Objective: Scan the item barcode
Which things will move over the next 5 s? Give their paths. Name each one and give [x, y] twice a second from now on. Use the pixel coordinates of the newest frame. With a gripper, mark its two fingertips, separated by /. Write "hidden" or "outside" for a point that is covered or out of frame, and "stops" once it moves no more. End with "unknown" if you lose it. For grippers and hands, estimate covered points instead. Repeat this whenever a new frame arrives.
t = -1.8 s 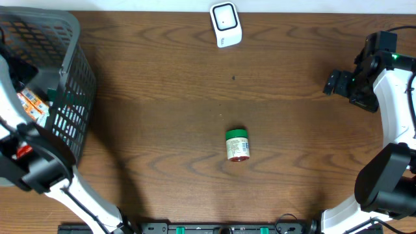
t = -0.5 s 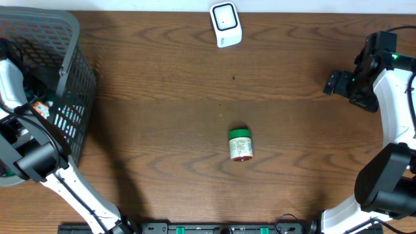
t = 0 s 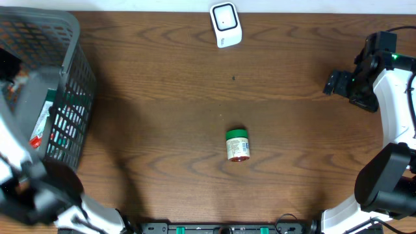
orange tissue twin pack: [13, 83] [81, 52] [194, 79] [238, 115] [265, 127] [265, 135] stops
robot's left gripper: [7, 78]/[12, 72] [82, 62]/[91, 57] [192, 82]/[201, 81] [235, 115]/[243, 115] [260, 128]/[268, 128] [259, 136]/[276, 137] [256, 133]/[280, 135] [210, 76]/[238, 75] [28, 87]/[49, 62] [15, 138]/[21, 113] [28, 140]/[33, 118]

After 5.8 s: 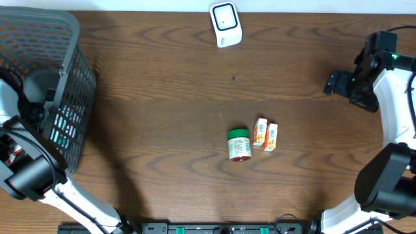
red stick sachet: [27, 146] [27, 144] [27, 144] [25, 144] [24, 142] [12, 118] [89, 104] [177, 113] [208, 125] [209, 131] [209, 131]
robot's left gripper: [38, 142]/[41, 127] [4, 117]/[4, 113] [12, 131]/[13, 107] [24, 150]/[25, 131] [34, 141]/[34, 140] outside [89, 89]/[90, 87] [192, 121]/[193, 121] [208, 128]/[213, 128] [207, 126]/[216, 126] [209, 130]/[210, 130]

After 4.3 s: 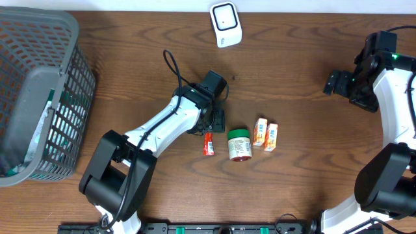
robot's left gripper: [201, 128]/[220, 128] [210, 128]/[211, 128] [208, 133]/[209, 133] [202, 128]/[204, 128] [106, 75]/[125, 64] [23, 104]/[34, 84] [44, 132]/[58, 108] [52, 137]/[66, 115] [54, 126]/[58, 121] [39, 132]/[49, 110] [62, 152]/[65, 125]

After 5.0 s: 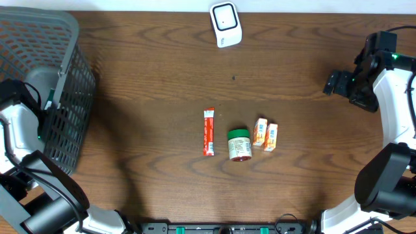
pale teal wipes packet: hidden hidden hidden hidden hidden [40, 109] [65, 92] [158, 115] [187, 128] [193, 133] [201, 133]
robot's left gripper: [62, 152]/[65, 125] [62, 148]/[63, 121] [54, 143]/[54, 116] [53, 147]/[52, 120] [53, 140]/[52, 128] [23, 118]/[23, 115] [55, 91]/[56, 88] [160, 105]/[163, 105] [190, 122]/[192, 121] [186, 124]/[189, 124] [196, 124]/[199, 124]

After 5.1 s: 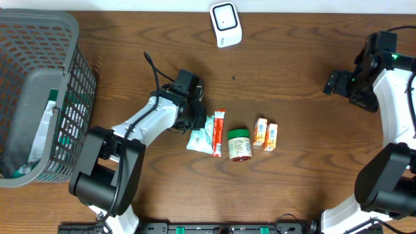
robot's left gripper: [198, 124]/[201, 124] [199, 125]/[202, 125] [185, 129]/[204, 127] [192, 115]/[194, 115] [190, 132]/[192, 131] [183, 122]/[185, 122] [110, 56]/[115, 53] [10, 79]/[31, 55] [16, 123]/[35, 99] [43, 131]/[68, 112] [57, 118]/[61, 115]

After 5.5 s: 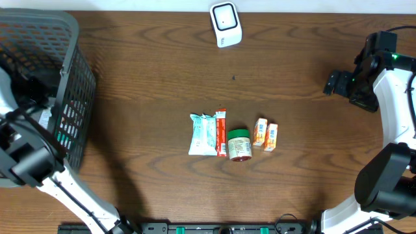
green and white pouch: [50, 132] [50, 132] [50, 132] [50, 132] [48, 131] [47, 131] [46, 131] [42, 132] [31, 128] [19, 105] [12, 94]
robot's left gripper: [47, 106]/[48, 105] [26, 113]/[46, 93] [56, 115]/[80, 102] [53, 121]/[80, 111] [41, 125]/[67, 110] [52, 117]/[79, 106] [52, 123]/[79, 112] [39, 130]/[64, 117] [40, 132]/[41, 131] [8, 88]/[9, 86] [14, 84]/[16, 83]

